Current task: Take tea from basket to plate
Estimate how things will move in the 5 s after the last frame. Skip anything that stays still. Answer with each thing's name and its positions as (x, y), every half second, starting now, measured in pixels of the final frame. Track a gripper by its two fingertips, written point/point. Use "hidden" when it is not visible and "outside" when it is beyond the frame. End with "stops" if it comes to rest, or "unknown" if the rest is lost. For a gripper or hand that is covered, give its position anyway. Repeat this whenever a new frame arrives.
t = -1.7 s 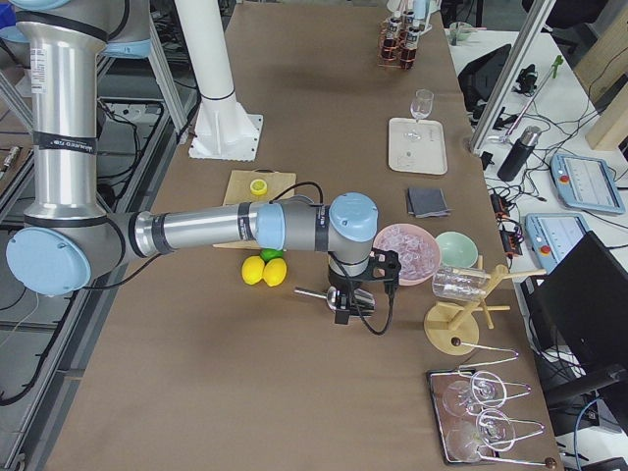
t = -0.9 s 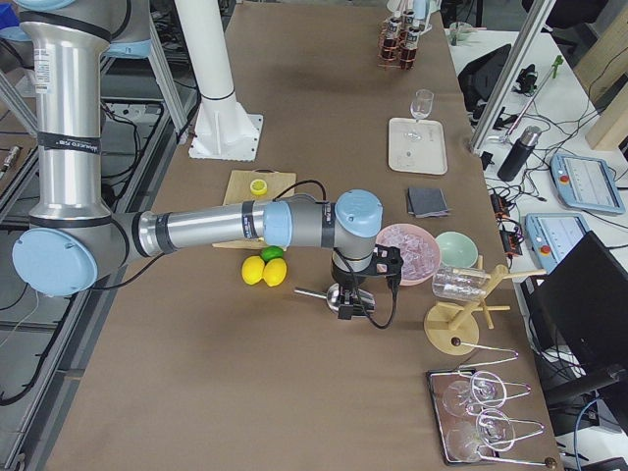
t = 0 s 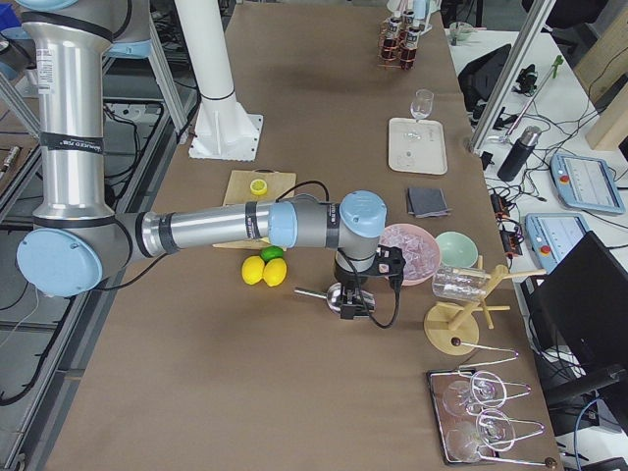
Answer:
robot's left gripper: outside/(349, 5) outside/(349, 5) outside/(349, 5) outside/(349, 5) outside/(349, 6) outside/(350, 5) outside/(350, 5) outside/(350, 5) outside/(351, 3) outside outside

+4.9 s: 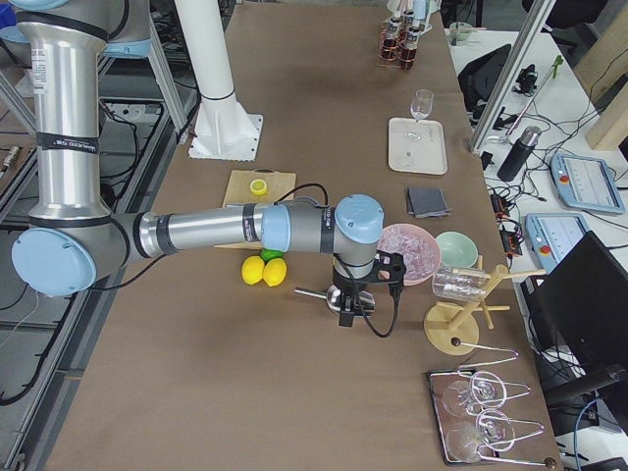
copper wire basket: (397, 43) (397, 43) (397, 43) (397, 43) (396, 42) (393, 40) (391, 38) (385, 39) (376, 41) (363, 58) (348, 81)
tea bottle with white cap: (409, 47) (409, 47) (409, 47) (409, 47) (408, 46) (405, 45) (402, 44) (395, 45) (387, 48) (375, 66) (360, 90)
tea bottle with white cap: (391, 37) (391, 37) (391, 37) (391, 37) (389, 36) (386, 33) (384, 31) (377, 31) (369, 34) (356, 50) (342, 72)
tea bottle with white cap: (406, 33) (406, 33) (406, 33) (406, 33) (406, 32) (404, 29) (403, 27) (398, 27) (391, 30) (380, 45) (369, 66)
robot's left gripper: outside outside outside outside outside outside outside outside outside (385, 2)/(379, 3) (369, 26)/(364, 26)

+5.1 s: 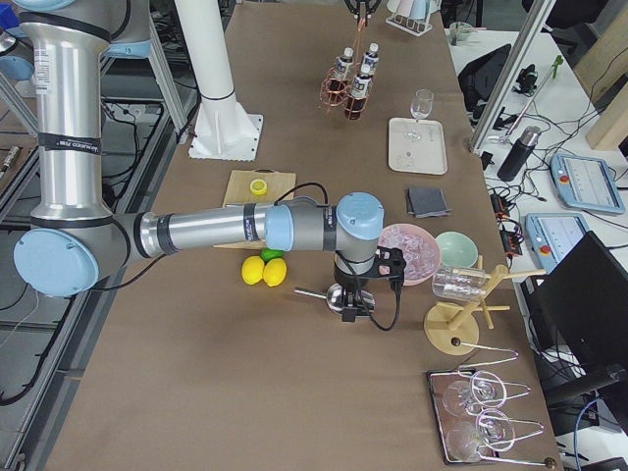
copper wire basket: (345, 84) (337, 95) (328, 106) (320, 117) (318, 121) (317, 126) stops
tea bottle with white cap: (358, 93) (349, 104) (340, 115) (332, 126) (330, 130) (329, 133) stops
tea bottle with white cap: (339, 76) (330, 88) (320, 100) (311, 111) (309, 116) (307, 120) stops
tea bottle with white cap: (367, 69) (357, 78) (346, 88) (336, 97) (335, 101) (333, 105) stops
robot's left gripper: (366, 30)/(360, 30) (342, 55)/(336, 54) (330, 64)/(324, 64) (328, 66)/(322, 66) (328, 70)/(322, 70) stops
robot's right gripper: (348, 284)/(347, 317) (357, 275)/(362, 307) (374, 213)/(381, 240) (380, 146)/(389, 171) (364, 108)/(371, 131) (344, 105)/(350, 126) (333, 109)/(339, 127) (329, 109)/(334, 124) (326, 106)/(332, 121) (320, 104)/(331, 116) (320, 108)/(333, 120)

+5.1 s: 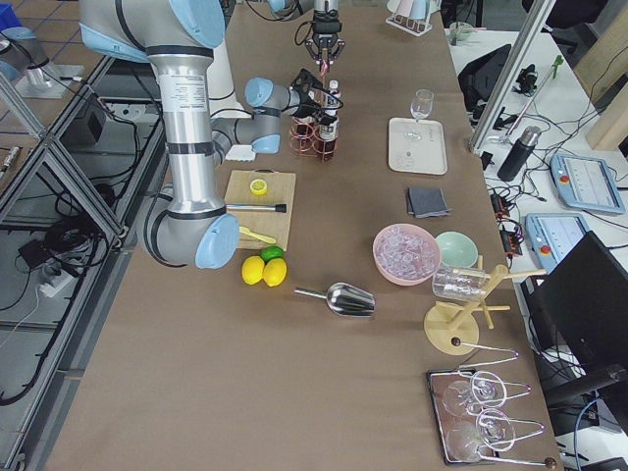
tea bottle with white cap: (327, 135) (327, 135) (328, 135) (328, 135) (328, 135) (327, 131) (326, 126) (323, 113) (342, 117) (367, 126) (392, 134)
robot's right gripper: (322, 108)/(335, 120) (332, 103)/(345, 115) (332, 103)/(345, 115) (329, 106)/(342, 118) (328, 107)/(340, 118) (332, 109)/(337, 114) (329, 100)/(335, 105) (324, 85)/(330, 90) (337, 66)/(344, 71) (366, 83)/(372, 88) (397, 104)/(403, 110)

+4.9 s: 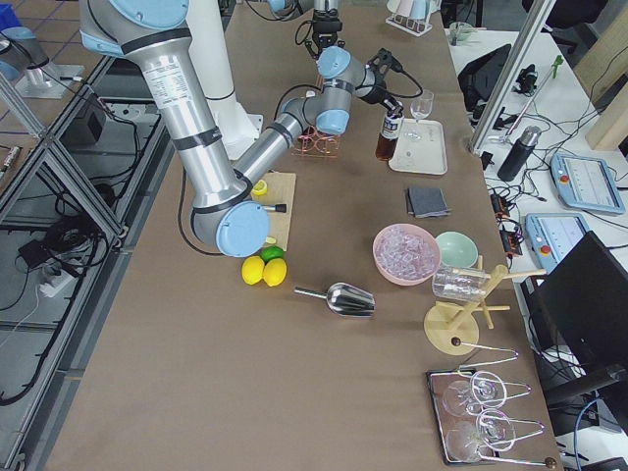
copper wire basket: (317, 129) (320, 128) (340, 105) (358, 80) (370, 54) (381, 33) (388, 33) (396, 33) (397, 37) (397, 41) (397, 43)
tea bottle with white cap: (390, 134) (408, 131) (419, 134) (425, 137) (423, 139) stops
tea bottle with white cap: (307, 120) hidden hidden (352, 70) (362, 44) (372, 24) (380, 25) (388, 26) (389, 30) (391, 35) (391, 37)
tea bottle with white cap: hidden hidden hidden (369, 58) (379, 36) (389, 18) (397, 20) (404, 22) (406, 27) (408, 31) (409, 33)
robot's left gripper: (327, 75)/(321, 74) (328, 74)/(322, 74) (347, 53)/(341, 54) (367, 19)/(362, 20) outside outside outside outside outside stops
robot's right gripper: (395, 104)/(400, 110) (412, 102)/(417, 107) (425, 106)/(429, 112) (431, 112)/(435, 118) (428, 114)/(431, 120) (423, 111)/(432, 123) (420, 105)/(430, 120) (404, 99)/(412, 114) (393, 152)/(396, 173) (370, 212)/(372, 236) (338, 265)/(340, 295)

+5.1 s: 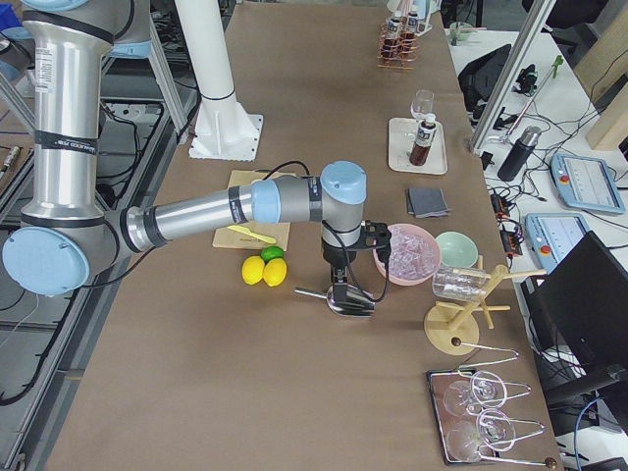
robot's left gripper: outside outside outside outside outside outside outside outside outside outside/(341, 2) outside/(341, 5)
robot's right gripper: (336, 270)/(337, 301) (333, 291)/(328, 326) (330, 298)/(325, 333) (329, 301)/(323, 335) (326, 305)/(321, 339) stops

